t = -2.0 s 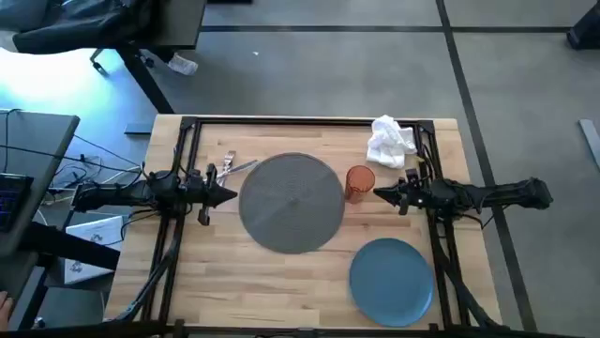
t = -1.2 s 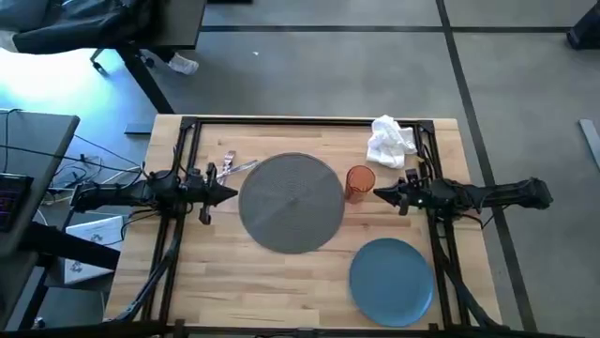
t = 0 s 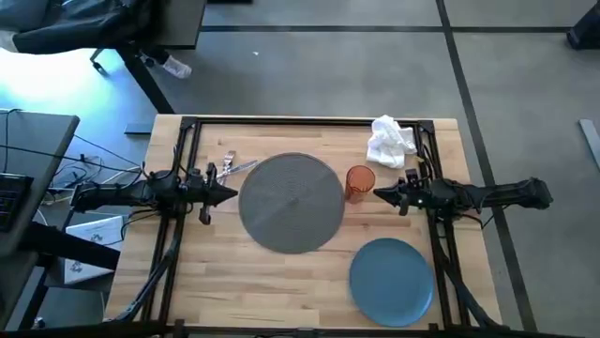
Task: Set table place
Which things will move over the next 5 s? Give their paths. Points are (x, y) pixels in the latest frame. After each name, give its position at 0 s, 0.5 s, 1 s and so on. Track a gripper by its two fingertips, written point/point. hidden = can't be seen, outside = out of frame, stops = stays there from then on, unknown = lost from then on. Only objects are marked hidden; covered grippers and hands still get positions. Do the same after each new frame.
left gripper: (238, 194)/(238, 192) (238, 194)/(238, 192) (238, 194)/(238, 192) (238, 194)/(238, 192) (237, 192)/(237, 190) (235, 187)/(235, 185) (242, 189)/(242, 187) (252, 196)/(252, 194) (262, 203)/(262, 201) (272, 209)/(272, 208) (278, 212)/(278, 210)
right gripper: (373, 190)/(373, 192) (373, 190)/(373, 192) (373, 190)/(373, 192) (373, 190)/(373, 192) (373, 190)/(373, 192) (373, 190)/(373, 192) (373, 190)/(373, 192) (373, 189)/(373, 192) (373, 189)/(373, 192) (373, 189)/(373, 192) (382, 176)/(382, 179)

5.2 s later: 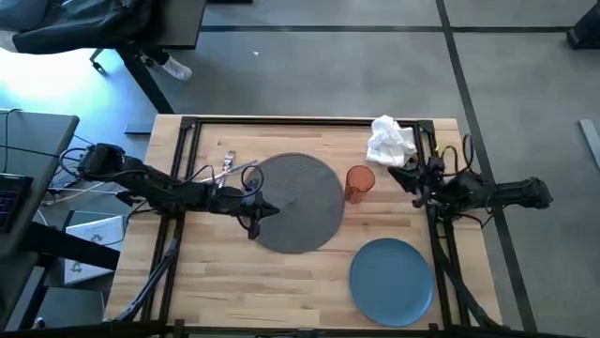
round gray placemat: (292, 203) (292, 203) (292, 203) (292, 203) (292, 205) (292, 207) (294, 211) (300, 220) (299, 222) (294, 229) (294, 230)
left gripper: (279, 211)/(279, 209) (280, 212)/(280, 210) (280, 221)/(280, 219) (266, 221)/(266, 218) (258, 224)/(259, 221) (253, 228)/(254, 226) (251, 233)/(252, 231) (258, 238)/(259, 236) (263, 237)/(264, 234) (259, 244)/(260, 242) (258, 236)/(259, 233)
right gripper: (388, 167)/(387, 170) (377, 164)/(377, 168) (349, 171)/(346, 183) (323, 185)/(321, 201) (318, 198)/(317, 215) (317, 211)/(318, 228) (318, 223)/(319, 240) (323, 226)/(324, 242) (318, 221)/(320, 237) (316, 226)/(317, 241) (320, 210)/(321, 226)

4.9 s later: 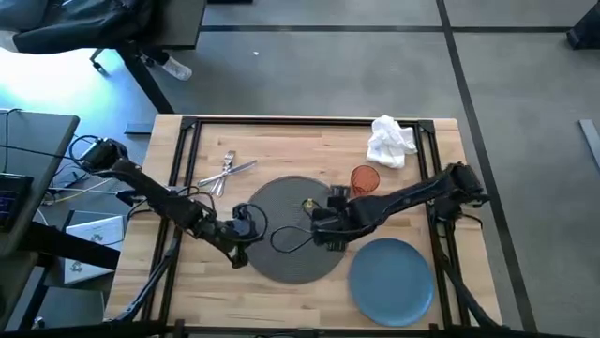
white cloth napkin: (390, 143) (390, 143) (390, 143) (390, 143) (384, 141) (379, 140) (364, 139) (322, 142) (317, 149) (314, 151) (312, 153)
left gripper: (257, 238)/(258, 236) (261, 226)/(261, 223) (264, 213)/(265, 211) (268, 200)/(268, 198) (269, 197)/(269, 195) (271, 194)/(271, 192) (274, 190)/(274, 186) (284, 183)/(284, 173) (289, 185)/(285, 175) stops
right gripper: (316, 216)/(316, 233) (336, 187)/(339, 201) (357, 159)/(362, 168) (377, 131)/(384, 136) (371, 125)/(376, 130) (365, 119)/(368, 123) (356, 114)/(356, 117) (335, 112)/(336, 115) (327, 124)/(328, 127) (328, 131)/(328, 133) (329, 137)/(329, 140)

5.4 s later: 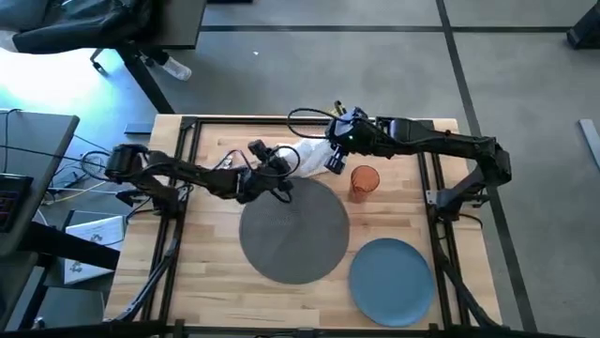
white cloth napkin: (309, 155) (303, 168) (303, 169) (303, 169) (303, 168) (302, 167) (297, 168) (286, 174) (282, 182) (277, 180) (282, 205)
left gripper: (292, 186)/(285, 175) (277, 187)/(273, 175) (291, 207)/(287, 192) (300, 204)/(295, 191) (305, 195)/(300, 185) (304, 186)/(303, 183) (288, 192)/(287, 189) (258, 187)/(258, 184) (241, 184)/(241, 182) (232, 177)/(232, 175) (241, 228)/(241, 225)
right gripper: (329, 142)/(329, 145) (324, 162)/(324, 165) (325, 162)/(325, 164) (325, 161)/(325, 164) (325, 161)/(325, 164) (325, 161)/(325, 164) (320, 155)/(320, 158) (313, 153)/(313, 156) (317, 170)/(317, 173) (314, 161)/(314, 163) (321, 211)/(321, 213)

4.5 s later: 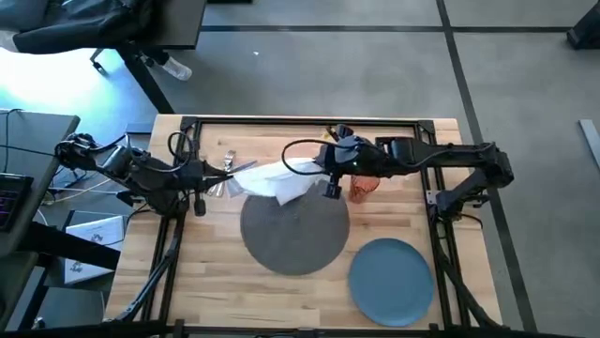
white cloth napkin: (277, 180) (282, 205) (284, 216) (284, 220) (284, 220) (284, 217) (285, 212) (280, 191) (271, 158) (269, 147) (271, 154)
left gripper: (232, 177)/(232, 175) (241, 228)/(241, 225) (239, 248)/(239, 245) (238, 253)/(238, 250) (238, 253)/(238, 250) (237, 249)/(237, 246) (234, 239)/(234, 237) (222, 197)/(222, 195) (204, 145)/(204, 143) (199, 135)/(199, 133) (206, 153)/(206, 151)
right gripper: (314, 161)/(314, 163) (321, 211)/(321, 213) (327, 232)/(327, 235) (333, 233)/(333, 236) (334, 230)/(334, 233) (333, 224)/(333, 227) (338, 206)/(338, 209) (345, 162)/(345, 165) (347, 115)/(347, 118) (353, 98)/(353, 101) (353, 110)/(353, 113)

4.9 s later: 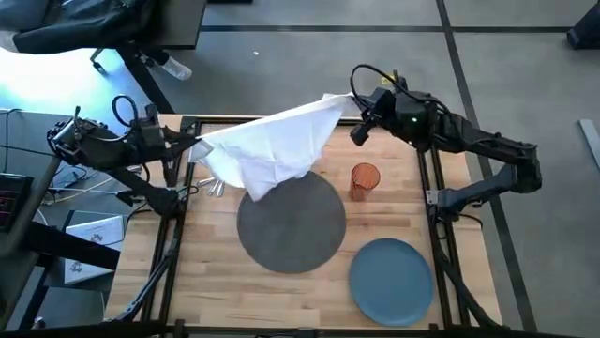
white cloth napkin: (270, 147) (277, 183) (282, 216) (282, 243) (280, 252) (278, 255) (278, 255) (278, 255) (278, 255) (278, 254) (273, 250)
left gripper: (202, 140)/(202, 138) (221, 203)/(221, 201) (232, 263)/(232, 260) (228, 309)/(229, 306) (222, 319)/(224, 315) (220, 301)/(229, 290) (239, 243)/(246, 232) (241, 222)/(246, 211) (244, 205)/(247, 193) (247, 195)/(247, 192) (245, 186)/(245, 183)
right gripper: (353, 97)/(353, 100) (349, 163)/(349, 166) (346, 229)/(346, 232) (347, 284)/(346, 287) (346, 296)/(346, 301) (332, 278)/(335, 293) (304, 232)/(307, 247) (303, 230)/(306, 243) (302, 228)/(305, 240) (302, 229)/(305, 242) (303, 236)/(305, 248)

